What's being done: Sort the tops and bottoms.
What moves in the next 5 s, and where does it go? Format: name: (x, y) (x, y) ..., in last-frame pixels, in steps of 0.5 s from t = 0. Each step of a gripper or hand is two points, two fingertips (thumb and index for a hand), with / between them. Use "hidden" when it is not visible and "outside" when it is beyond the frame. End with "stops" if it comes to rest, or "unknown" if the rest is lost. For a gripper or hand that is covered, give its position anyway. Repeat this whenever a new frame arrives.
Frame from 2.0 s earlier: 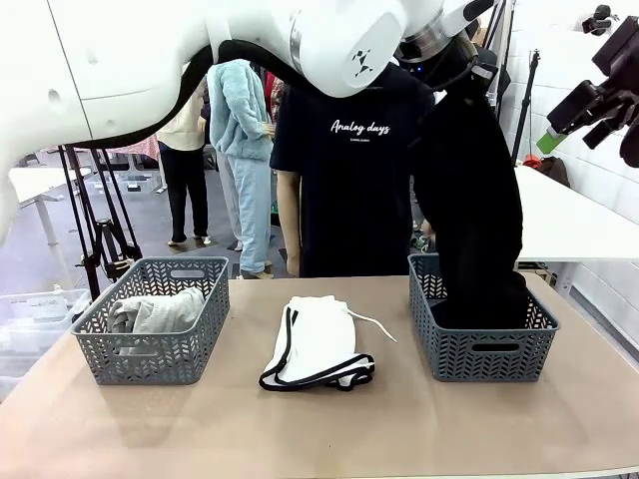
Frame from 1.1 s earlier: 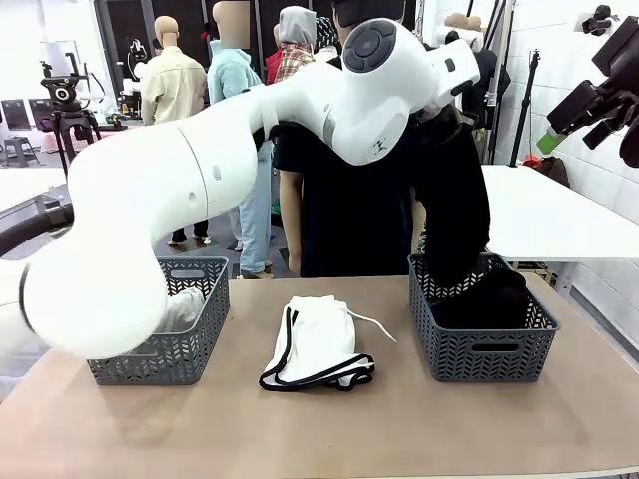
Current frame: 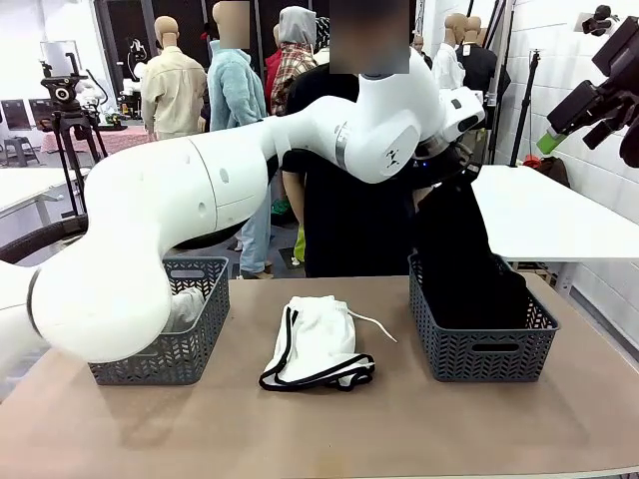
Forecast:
black garment: (456, 253) (458, 268) (460, 282) (460, 287) stops
robot's left gripper: (457, 191)/(455, 190) (462, 255)/(459, 254) (470, 268)/(468, 268) (472, 272)/(452, 269) (482, 261)/(446, 255) (484, 256)/(445, 249) stops

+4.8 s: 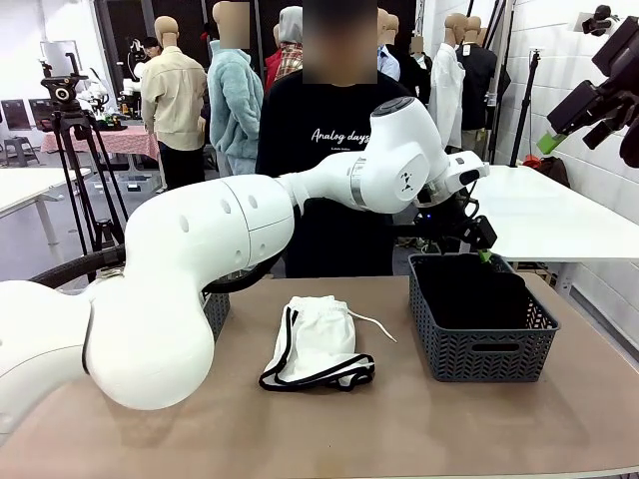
robot's left gripper: (484, 257)/(446, 250) (484, 257)/(446, 250) (484, 257)/(446, 250) (484, 257)/(446, 250) (451, 229)/(412, 219) (418, 210)/(373, 203) (354, 271)/(301, 261) (365, 263)/(314, 254) (331, 240)/(277, 241) (259, 260)/(199, 257) (237, 217)/(181, 225)

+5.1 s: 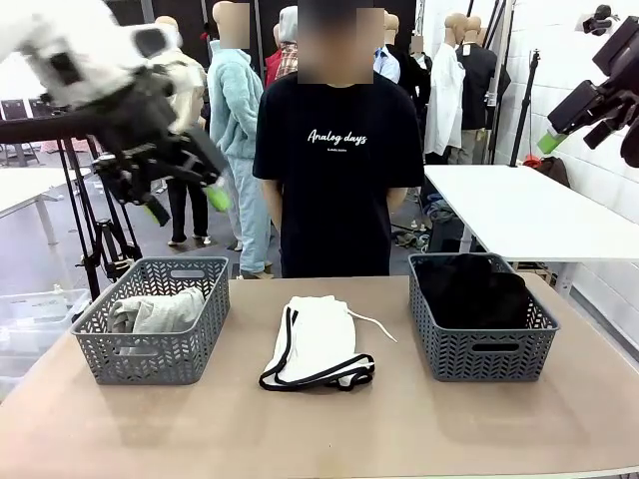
robot's left gripper: (222, 209)/(170, 221) (233, 215)/(180, 227) (209, 196)/(164, 208) (186, 214)/(148, 221) (183, 227)/(146, 230) stops
robot's right gripper: (587, 146)/(545, 149) (587, 146)/(545, 149) (587, 146)/(545, 149) (587, 146)/(545, 149) (547, 166)/(508, 166) (424, 219)/(398, 213) (418, 232)/(394, 227) (408, 255)/(382, 252) (347, 302)/(321, 307) (342, 323)/(315, 334) (340, 326)/(314, 342)

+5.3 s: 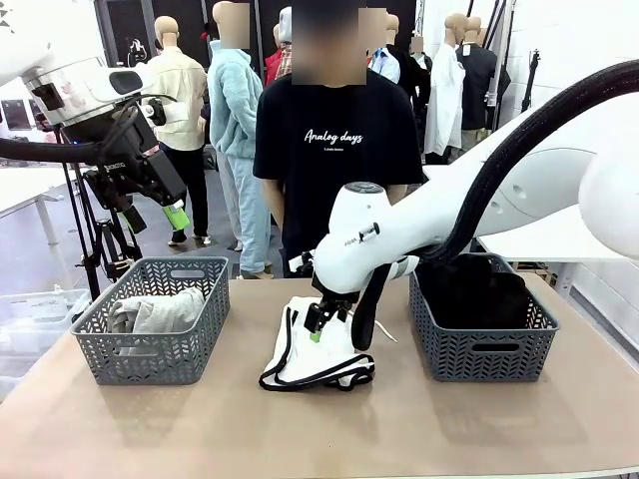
white shorts with black trim: (318, 347) (318, 347) (318, 347) (320, 342) (323, 308) (322, 250) (321, 244) stops
robot's right gripper: (340, 321)/(314, 339) (349, 330)/(322, 346) (342, 334)/(327, 342) (332, 335)/(332, 335) (334, 262)/(333, 262) (322, 194)/(321, 194) stops

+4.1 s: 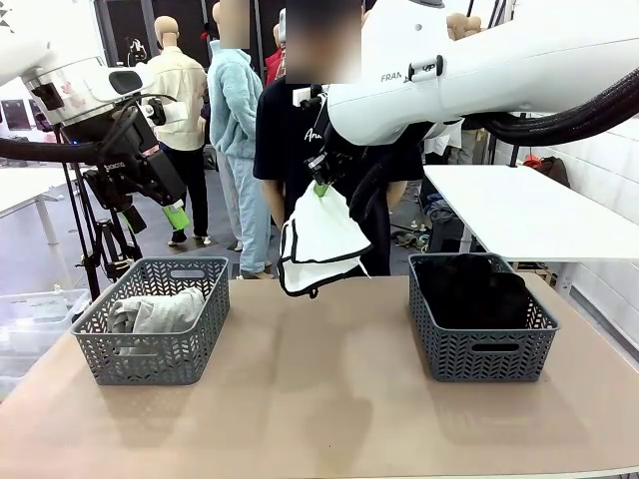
white shorts with black trim: (321, 242) (321, 242) (321, 242) (321, 242) (321, 242) (368, 233) (425, 223) (465, 234) (481, 244) (485, 264) (487, 282)
human hand on the left: outside outside outside (285, 284)/(280, 296) (284, 284)/(279, 296) (289, 284)/(284, 296) (295, 284)/(291, 296) (301, 280)/(298, 292) (308, 273)/(308, 284) outside outside
robot's right gripper: (319, 191)/(319, 191) (319, 191)/(319, 191) (319, 191)/(319, 191) (319, 191)/(319, 191) (319, 191)/(319, 191) (325, 176)/(324, 176) (405, 140)/(404, 140) (484, 198)/(483, 198) (481, 193)/(480, 193) (486, 229)/(486, 229) (472, 273)/(472, 273)

